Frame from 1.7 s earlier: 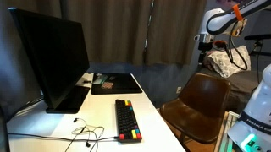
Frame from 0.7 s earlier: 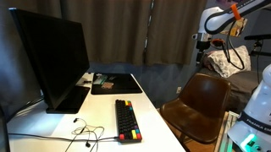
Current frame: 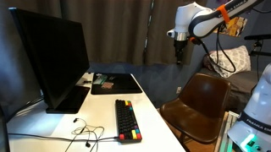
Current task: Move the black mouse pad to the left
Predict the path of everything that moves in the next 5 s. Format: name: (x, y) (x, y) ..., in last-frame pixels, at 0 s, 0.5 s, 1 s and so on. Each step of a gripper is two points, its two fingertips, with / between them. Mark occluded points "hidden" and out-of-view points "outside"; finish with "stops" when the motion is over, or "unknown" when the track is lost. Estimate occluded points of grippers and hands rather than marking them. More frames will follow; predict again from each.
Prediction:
gripper: (177, 56)/(178, 63) (165, 58)/(168, 66) (161, 58)/(164, 67) (154, 67)/(158, 76) (149, 75)/(153, 85) (143, 75)/(145, 85) (143, 75)/(145, 85) (139, 79)/(142, 89) (136, 84)/(137, 94) (134, 84)/(135, 94) (134, 82)/(135, 92)

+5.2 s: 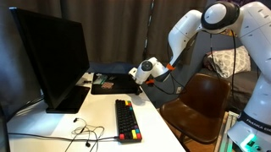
gripper: (134, 82)/(135, 92) (133, 84)/(135, 93) (136, 85)/(139, 94) (136, 84)/(139, 93) (135, 85)/(137, 92) (134, 87)/(137, 94) (134, 90)/(136, 94) (134, 90)/(135, 93) (134, 89)/(134, 90) (133, 89)/(133, 90) (135, 95)/(136, 96)

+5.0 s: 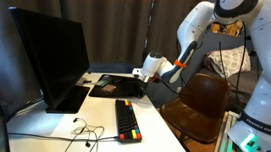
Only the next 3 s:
gripper: (135, 95)/(136, 96) (138, 96)/(138, 96) (138, 98)/(139, 98) (136, 94)/(141, 98) (139, 87)/(146, 95) (139, 79)/(143, 87) (138, 76)/(140, 83)

